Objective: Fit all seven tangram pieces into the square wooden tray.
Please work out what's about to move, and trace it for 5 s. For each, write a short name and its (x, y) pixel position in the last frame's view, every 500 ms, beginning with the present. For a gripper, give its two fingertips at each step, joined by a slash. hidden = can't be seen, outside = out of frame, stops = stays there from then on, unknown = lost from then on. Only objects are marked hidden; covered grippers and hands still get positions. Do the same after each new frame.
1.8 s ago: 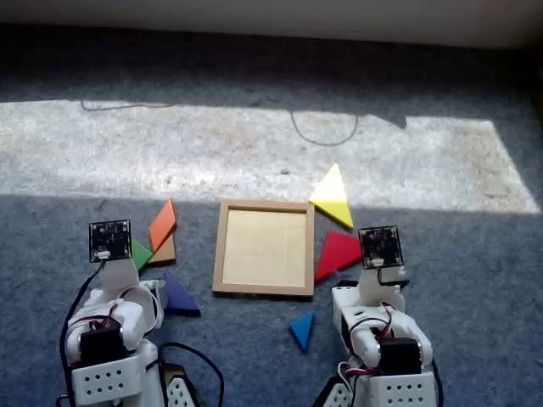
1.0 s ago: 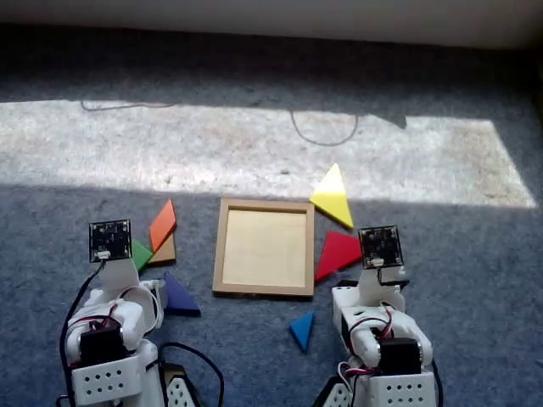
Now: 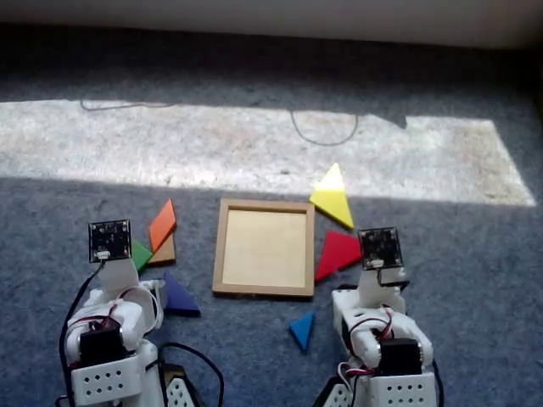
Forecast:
large red triangle: (341, 252) (341, 252) (341, 252) (341, 252) (341, 252) (341, 252) (341, 252) (341, 253) (348, 262) (353, 265) (354, 265)
right gripper: (362, 295)/(370, 295) (352, 273)/(363, 279) (341, 251)/(356, 263) (330, 229)/(350, 247) (327, 230)/(350, 252) (331, 231)/(353, 253) (334, 232)/(356, 254) (335, 236)/(355, 257) (340, 243)/(360, 262) (344, 222)/(367, 242) (339, 227)/(361, 247)

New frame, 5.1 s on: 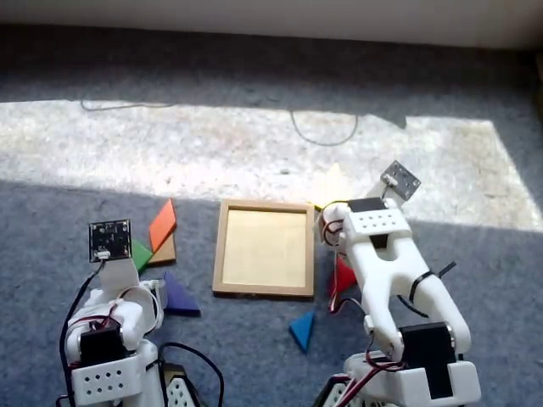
large red triangle: (354, 265) (354, 265) (354, 265) (354, 265) (354, 266) (354, 267) (354, 265) (350, 242) (319, 247) (296, 248) (292, 248)
right gripper: (337, 229)/(360, 249) (343, 232)/(366, 254) (340, 248)/(364, 270) (341, 250)/(364, 272) (342, 252)/(365, 273) (345, 255)/(366, 275) (347, 252)/(366, 272) (344, 230)/(364, 249) (303, 237)/(330, 242) (278, 242)/(305, 241) (274, 243)/(301, 242)

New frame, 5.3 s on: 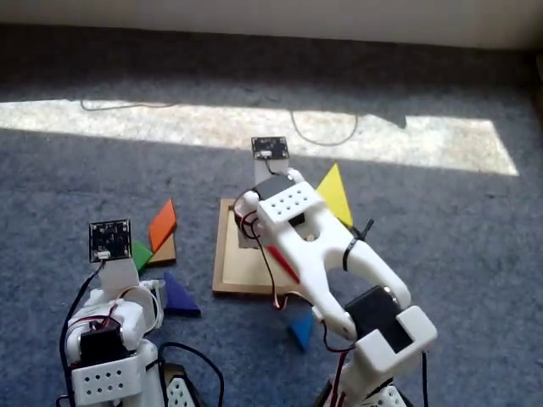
large yellow triangle: (333, 197) (333, 197) hidden hidden hidden (361, 197) stops
right gripper: (271, 243)/(298, 242) (274, 242)/(303, 240) (289, 219)/(321, 217) (304, 193)/(336, 189) (323, 190)/(356, 189) (341, 190)/(373, 194) (349, 177)/(380, 187) (342, 190)/(375, 203) (340, 189)/(376, 203) (342, 191)/(374, 205) (344, 192)/(372, 203)

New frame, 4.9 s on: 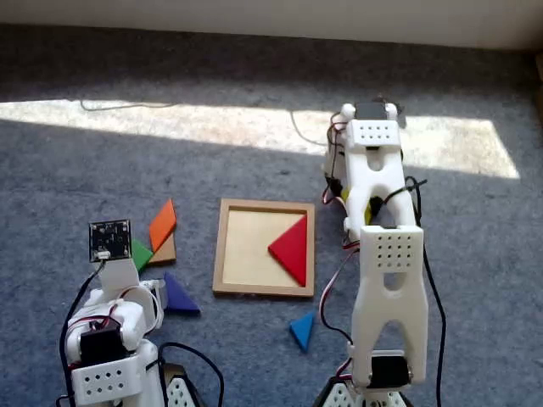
large yellow triangle: (361, 198) (361, 190) (360, 190) (359, 192) (359, 195) (359, 195) (359, 194) (359, 191) (359, 186) (360, 182) (361, 181)
right gripper: (344, 194)/(372, 205) (346, 182)/(373, 192) (342, 181)/(373, 192) (340, 186)/(373, 196) (339, 190)/(372, 201) (339, 190)/(372, 202) (341, 189)/(371, 202) (342, 187)/(369, 199) (342, 183)/(370, 194) (343, 179)/(370, 188) (344, 178)/(371, 187)

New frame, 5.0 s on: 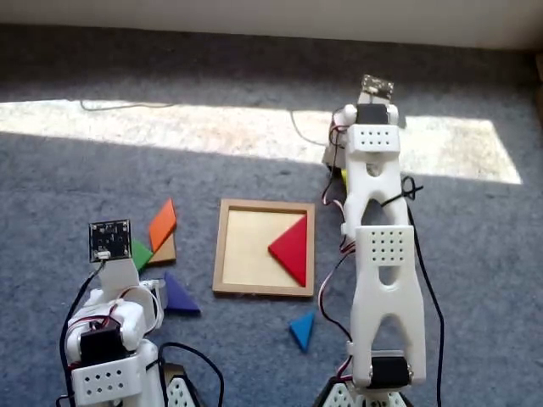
large yellow triangle: (361, 181) (361, 183) (355, 186) (318, 184) (274, 208) (267, 216) stops
right gripper: (344, 178)/(371, 187) (345, 181)/(372, 187) (339, 187)/(367, 187) (305, 190)/(330, 182) (266, 220)/(286, 202) (262, 231)/(275, 209) (261, 237)/(272, 214) (258, 238)/(274, 214) (263, 232)/(282, 210) (278, 244)/(299, 227) (296, 260)/(319, 249)

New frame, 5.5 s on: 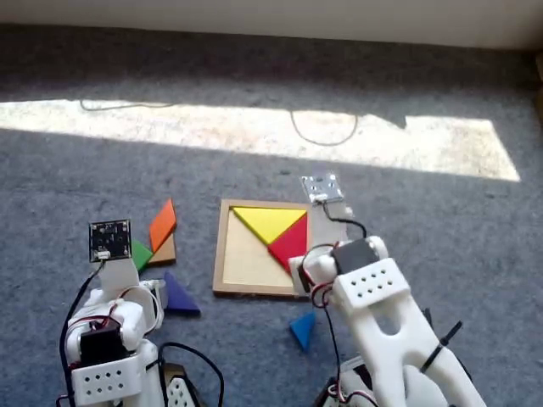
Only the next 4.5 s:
right gripper: (313, 276)/(338, 271) (296, 311)/(319, 311) (294, 327)/(312, 326) (296, 317)/(313, 315) (285, 276)/(302, 279) (277, 270)/(294, 275) (278, 261)/(296, 266) (279, 266)/(299, 268) (275, 279)/(296, 278) (252, 268)/(273, 266)

